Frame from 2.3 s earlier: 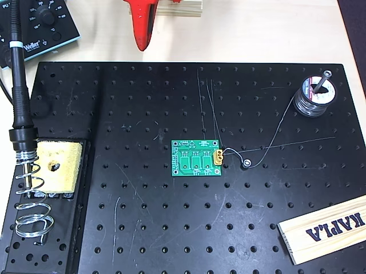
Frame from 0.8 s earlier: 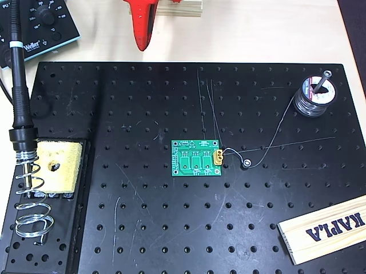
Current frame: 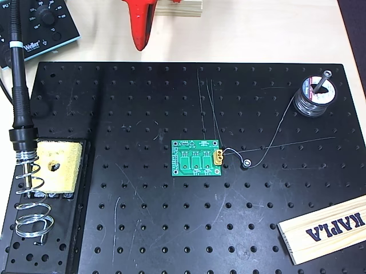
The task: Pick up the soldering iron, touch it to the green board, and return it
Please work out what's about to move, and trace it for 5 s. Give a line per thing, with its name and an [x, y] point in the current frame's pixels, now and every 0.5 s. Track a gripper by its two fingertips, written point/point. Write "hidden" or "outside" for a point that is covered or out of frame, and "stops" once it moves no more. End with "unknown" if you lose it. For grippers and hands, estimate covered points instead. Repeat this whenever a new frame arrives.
black soldering iron: [21, 100] [21, 100] [21, 100] [21, 100] [21, 100] [21, 100] [20, 100] [21, 100] [19, 100] [14, 96] [7, 91]
gripper: [142, 49]/[142, 49] [143, 41]/[143, 41] [134, 15]/[134, 15] [117, 68]/[116, 68] [77, 104]/[65, 109] [42, 117]/[30, 125] [26, 111]/[13, 120] [20, 108]/[10, 115] [24, 112]/[14, 119] [12, 121]/[8, 123] [12, 111]/[8, 112]

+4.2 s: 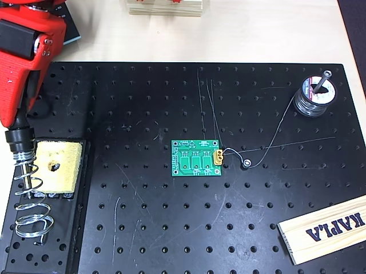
black soldering iron: [18, 99] [11, 94] [5, 89] [0, 88] [32, 23] [102, 44] [138, 66] [143, 72] [144, 77] [146, 84] [147, 91]
gripper: [21, 117]/[10, 124] [17, 121]/[13, 123] outside outside [44, 24]/[40, 23] [113, 61]/[110, 63] [153, 87]/[151, 89] [159, 94]/[157, 97] [154, 84]/[153, 87] [162, 99]/[161, 102] [163, 110]/[162, 113]

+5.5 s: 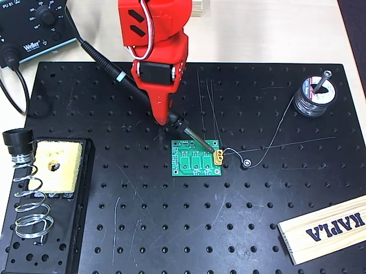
black soldering iron: [149, 97] [149, 98] [149, 98] [148, 99] [148, 100] [148, 100] [138, 96] [122, 88] [125, 88] [132, 98] [135, 114]
gripper: [166, 114]/[164, 117] [165, 115]/[164, 118] [165, 115]/[164, 118] [165, 115]/[164, 118] [165, 117]/[164, 120] [165, 117]/[164, 120] [153, 114]/[151, 117] [136, 102]/[134, 105] [142, 109]/[141, 112] [152, 116]/[151, 119] [152, 130]/[151, 133]

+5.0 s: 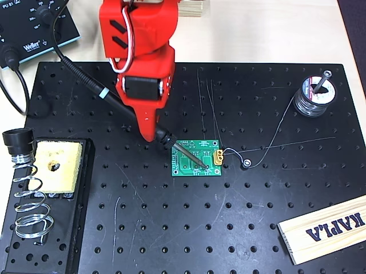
black soldering iron: [135, 114] [139, 113] [143, 112] [144, 111] [144, 111] [144, 110] [144, 110] [128, 102] [77, 65] [23, 25] [2, 77]
gripper: [152, 130]/[151, 133] [155, 132]/[154, 135] [159, 127]/[158, 130] [159, 124]/[158, 127] [159, 124]/[158, 127] [159, 124]/[158, 127] [158, 124]/[157, 127] [152, 123]/[151, 126] [87, 80]/[83, 82] [17, 30]/[11, 30] outside

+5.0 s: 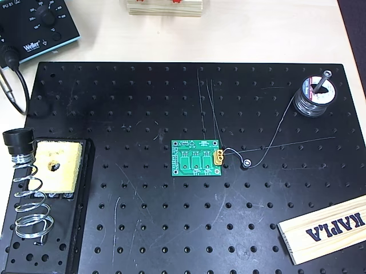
black soldering iron: [2, 77] [2, 88] [2, 88] [1, 117] [2, 92] [1, 84] [1, 100] [1, 88] [2, 77] [8, 73] [10, 70]
gripper: outside outside outside outside outside outside outside [35, 95]/[30, 97] [20, 99]/[15, 101] [30, 91]/[25, 93] [25, 83]/[20, 84]

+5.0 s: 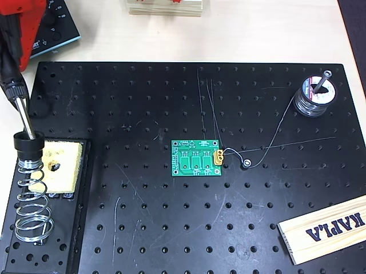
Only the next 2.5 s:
black soldering iron: [10, 70] [15, 71] [20, 73] [20, 75] [11, 76] [6, 80]
gripper: [25, 83]/[20, 84] [28, 93]/[23, 94] [28, 105]/[23, 106] [48, 102]/[43, 102] [30, 104]/[25, 104] [34, 113]/[28, 114]

